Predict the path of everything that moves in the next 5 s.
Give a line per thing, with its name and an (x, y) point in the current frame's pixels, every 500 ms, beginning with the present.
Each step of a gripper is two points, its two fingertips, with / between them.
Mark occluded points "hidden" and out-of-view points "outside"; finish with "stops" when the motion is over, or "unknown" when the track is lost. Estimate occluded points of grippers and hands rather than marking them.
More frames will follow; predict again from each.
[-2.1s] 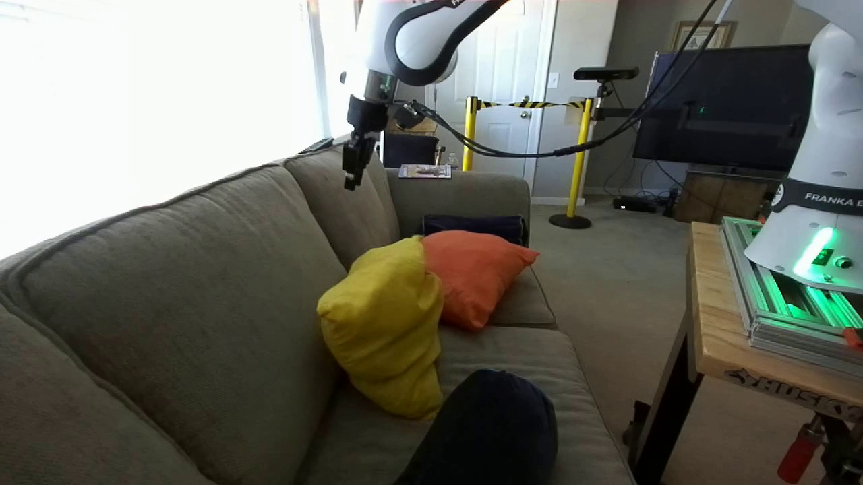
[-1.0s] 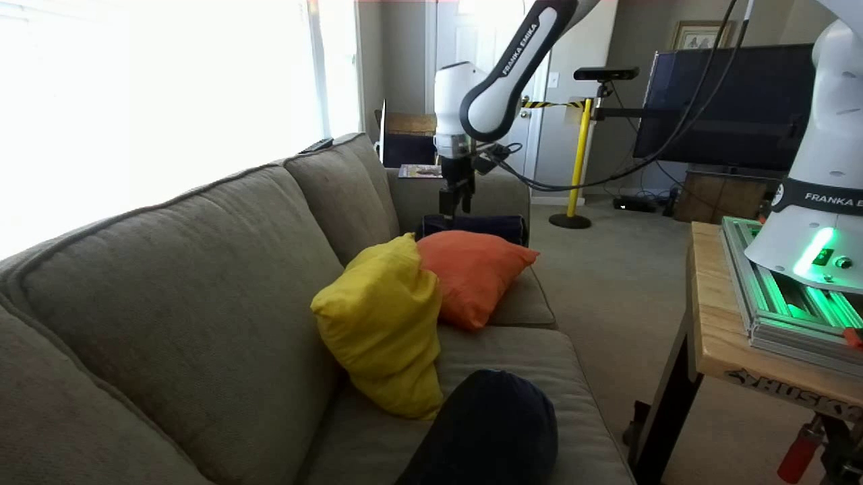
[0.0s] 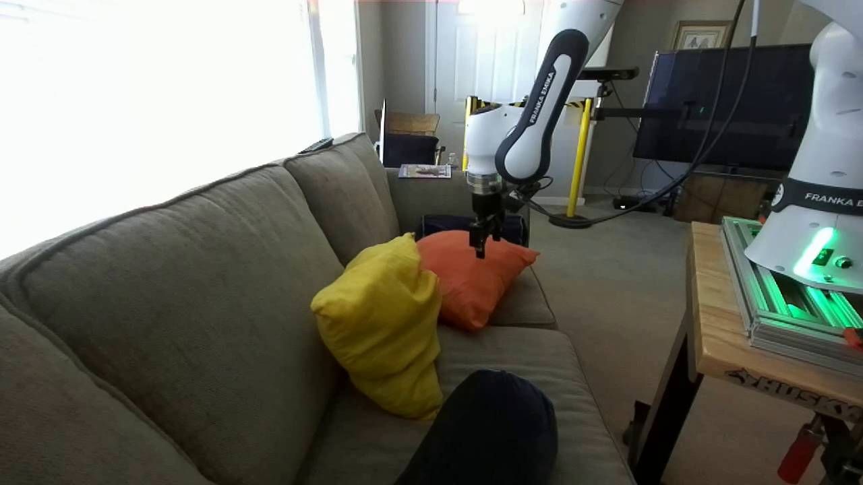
orange pillow: (469, 275) (469, 275) (469, 275) (469, 275) (469, 275) (469, 276) (468, 275) (464, 266) (458, 252) (448, 237) (449, 229)
gripper: (495, 240)/(481, 256) (494, 223)/(478, 240) (502, 229)/(480, 240) (483, 225)/(460, 231) (469, 234)/(448, 239) (477, 239)/(462, 247) (467, 249)/(461, 253) (457, 237)/(456, 237) (451, 208)/(450, 208) (454, 182)/(453, 183) (459, 172)/(458, 173)

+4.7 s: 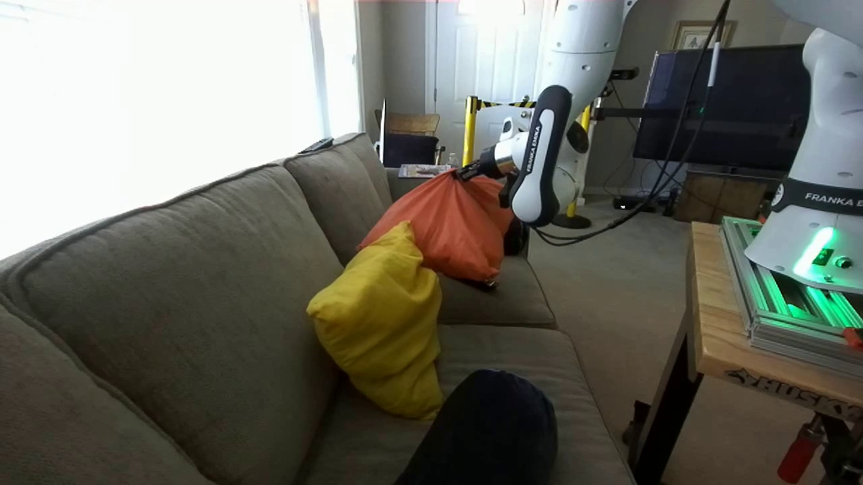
orange pillow: (444, 232) (451, 228) (440, 212) (422, 203) (410, 205) (404, 217) (399, 237) stops
gripper: (454, 175)/(453, 176) (462, 174)/(461, 175) (452, 158)/(451, 159) (429, 149)/(428, 149) (415, 156)/(414, 156) (409, 177)/(408, 178) (408, 205)/(407, 206) (405, 214)/(405, 214) (408, 211)/(399, 214) (415, 204)/(395, 210) (416, 203)/(395, 209)

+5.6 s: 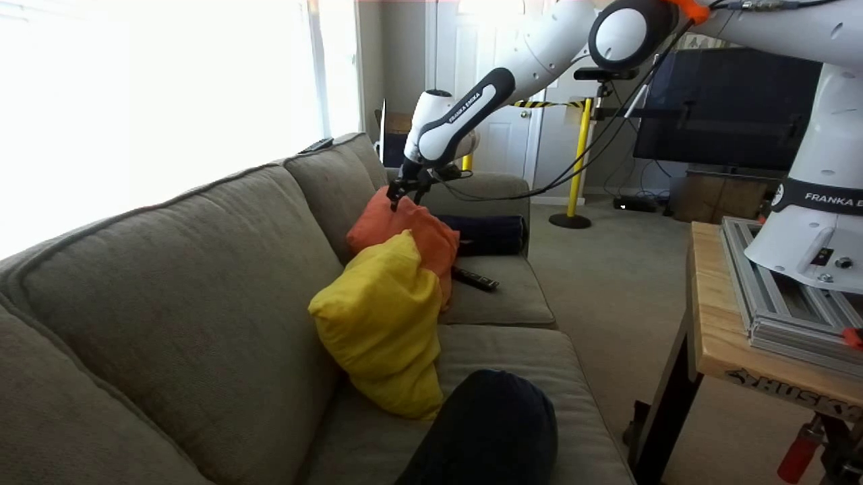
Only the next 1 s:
gripper: (415, 203)/(394, 209) (416, 206)/(398, 210) (443, 199)/(426, 206)

